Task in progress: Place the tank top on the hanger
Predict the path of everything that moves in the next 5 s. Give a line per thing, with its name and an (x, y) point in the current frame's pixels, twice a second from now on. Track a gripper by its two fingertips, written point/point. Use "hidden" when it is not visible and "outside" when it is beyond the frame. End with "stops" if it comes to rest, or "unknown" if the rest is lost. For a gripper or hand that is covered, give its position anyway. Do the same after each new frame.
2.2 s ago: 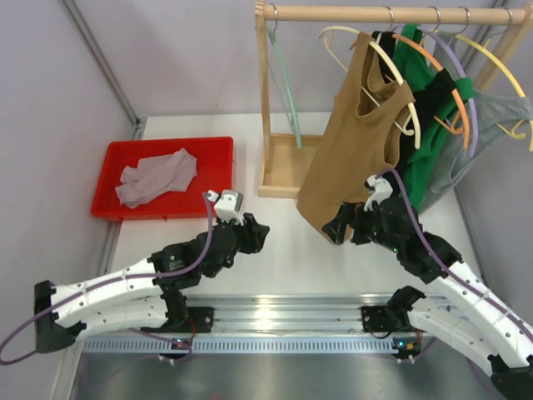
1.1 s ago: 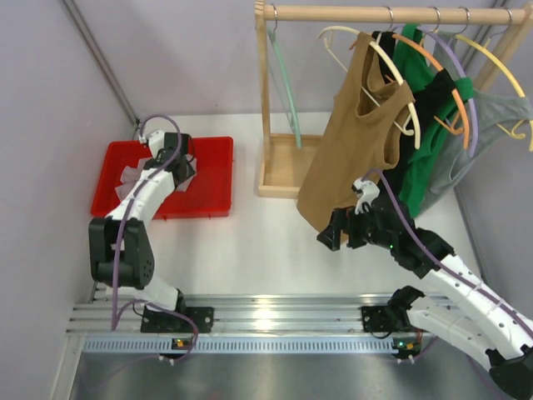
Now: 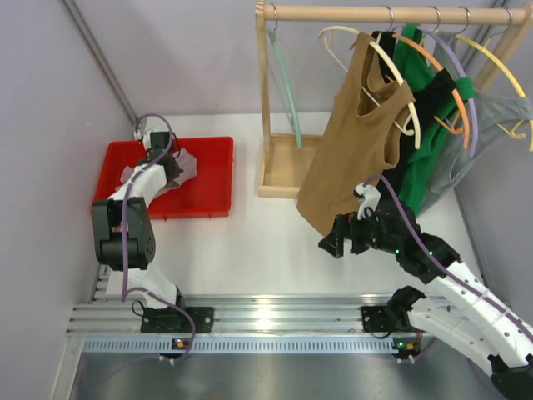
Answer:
mauve tank top: (157, 176) (159, 176) (159, 176) (174, 174) (201, 168) (211, 162) (247, 214) (271, 238) stops
robot's left gripper: (169, 176)/(169, 176) (165, 173)/(169, 170) (171, 184)/(175, 182) (169, 159)/(169, 159) (181, 133)/(181, 133) (186, 108)/(186, 108) (263, 202)/(263, 202) (302, 231)/(304, 232) (262, 214)/(272, 213) (221, 214)/(231, 212) (207, 219)/(217, 216)
robot's right gripper: (320, 243)/(342, 235) (319, 244)/(341, 235) (319, 245)/(341, 236) (320, 246)/(342, 237) (318, 246)/(340, 238) (317, 238)/(340, 229) (321, 236)/(345, 227) (326, 244)/(349, 238) (300, 268)/(321, 257) (252, 260)/(271, 252) (237, 259)/(257, 255)

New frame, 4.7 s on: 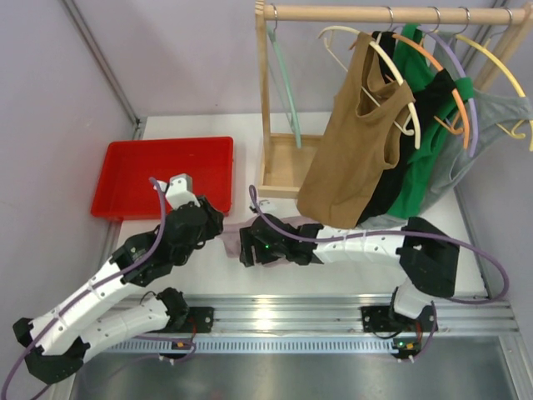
mauve tank top: (266, 238) (266, 238) (267, 237) (269, 233) (274, 233) (287, 233) (290, 238) (288, 238) (287, 237) (293, 226) (291, 199)
robot's left gripper: (212, 217)/(221, 214) (205, 220)/(214, 217) (205, 221)/(214, 218) (208, 227)/(218, 225) (221, 235)/(232, 233) (229, 237)/(242, 236) (255, 236)/(265, 239) (261, 246)/(269, 248) (267, 249)/(267, 249) (269, 209)/(269, 209) (234, 138)/(234, 138)
robot's right gripper: (241, 259)/(261, 253) (242, 253)/(261, 250) (261, 240)/(262, 240) (276, 225)/(276, 225) (304, 219)/(304, 219) (340, 232)/(340, 232) (346, 241)/(347, 241) (342, 238)/(342, 238) (342, 234)/(342, 234) (342, 192)/(342, 192) (364, 127)/(365, 127)

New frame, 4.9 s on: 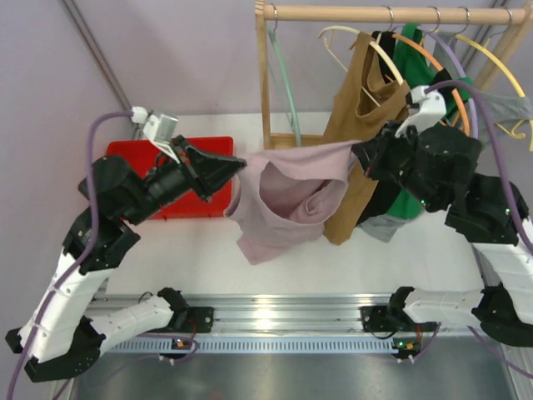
mauve tank top: (290, 195) (294, 211) (295, 236) (295, 249) stops
robot's left gripper: (244, 159)/(244, 159) (232, 132)/(232, 132) (250, 230)/(250, 230) (236, 230)/(236, 230) (229, 228)/(238, 225) (228, 217)/(237, 214) stops
robot's right gripper: (355, 145)/(356, 145) (366, 125)/(366, 124) (332, 231)/(332, 231) (309, 216)/(311, 215) (309, 212)/(317, 211) (332, 188)/(347, 186) (299, 104)/(330, 93) (282, 105)/(310, 93) (276, 102)/(297, 93) (278, 98)/(294, 91) (280, 100)/(289, 96)

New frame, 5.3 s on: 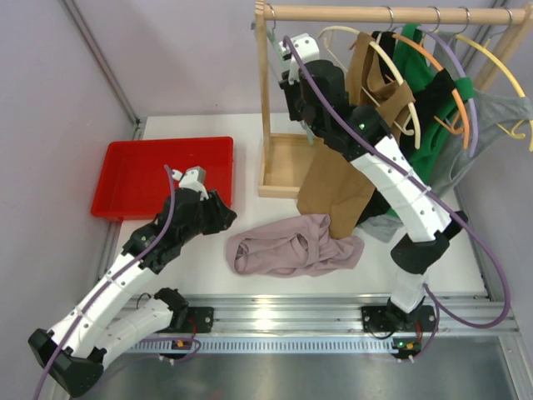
mint green hanger: (284, 76) (292, 74) (301, 73) (312, 78) (317, 114) (318, 177) (320, 208) (319, 218) (317, 235) (314, 255) (304, 254)
robot's left gripper: (225, 216)/(234, 214) (225, 217)/(235, 215) (227, 218)/(236, 216) (228, 218)/(237, 216) (228, 228)/(238, 226) (231, 252)/(241, 250) (226, 258)/(237, 256) (229, 255)/(235, 254) (230, 249)/(230, 249) (233, 239)/(233, 239) (238, 235)/(238, 235)
robot's right gripper: (289, 96)/(292, 95) (295, 91)/(298, 90) (303, 91)/(306, 90) (313, 94)/(316, 94) (329, 131)/(332, 131) (336, 208)/(338, 208) (338, 232)/(340, 231) (339, 237)/(340, 236) (341, 254)/(342, 252) (340, 271)/(341, 269) (329, 269)/(330, 267)

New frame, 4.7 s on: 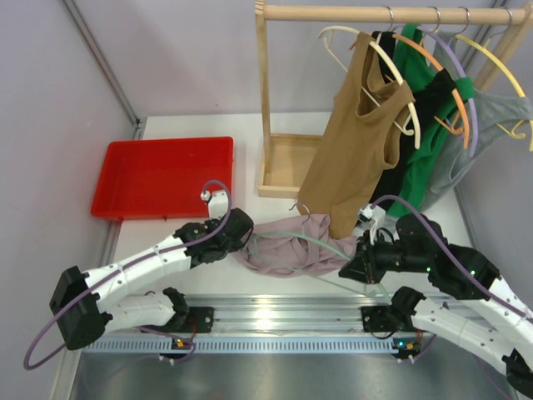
mint green hanger: (313, 256) (299, 253) (285, 252) (271, 255) (268, 257) (267, 258) (266, 260) stops
robot's left gripper: (233, 239)/(233, 239) (240, 234)/(240, 234) (243, 233)/(243, 233) (245, 235)/(245, 235) (242, 234)/(251, 235) (254, 233)/(264, 235) (259, 233)/(268, 235) (260, 236)/(260, 236) stops
robot's right gripper: (339, 272)/(340, 270) (323, 267)/(324, 265) (310, 268)/(311, 266) (296, 270)/(297, 269) (292, 271)/(293, 270) (291, 272)/(292, 271) (290, 274)/(291, 273) (286, 270)/(291, 265) (300, 243)/(310, 239) (305, 250)/(314, 246) (308, 249)/(311, 248)

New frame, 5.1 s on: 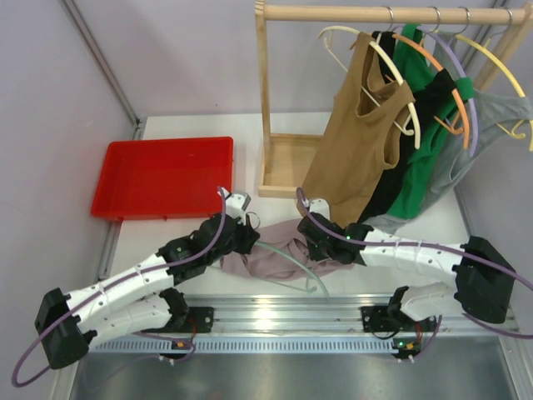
mint green hanger: (262, 260) (256, 248) (254, 244) (253, 241) (255, 240) (257, 238) (266, 233) (275, 231) (278, 233) (280, 237) (282, 237)
robot's left gripper: (258, 234)/(258, 234) (247, 226)/(247, 226) (241, 223)/(241, 223) (236, 221)/(236, 221) (235, 222)/(235, 222) (237, 218)/(237, 218) (250, 210)/(250, 210) (262, 207)/(262, 207) (265, 208)/(265, 208) (268, 210)/(268, 210) (272, 208)/(272, 208)
robot's right gripper: (312, 250)/(312, 250) (319, 250)/(319, 250) (323, 251)/(323, 251) (324, 251)/(324, 251) (323, 247)/(323, 247) (314, 236)/(314, 236) (300, 221)/(300, 221) (296, 214)/(296, 214) (296, 216)/(310, 208) (299, 241)/(312, 227) (296, 241)/(304, 231)

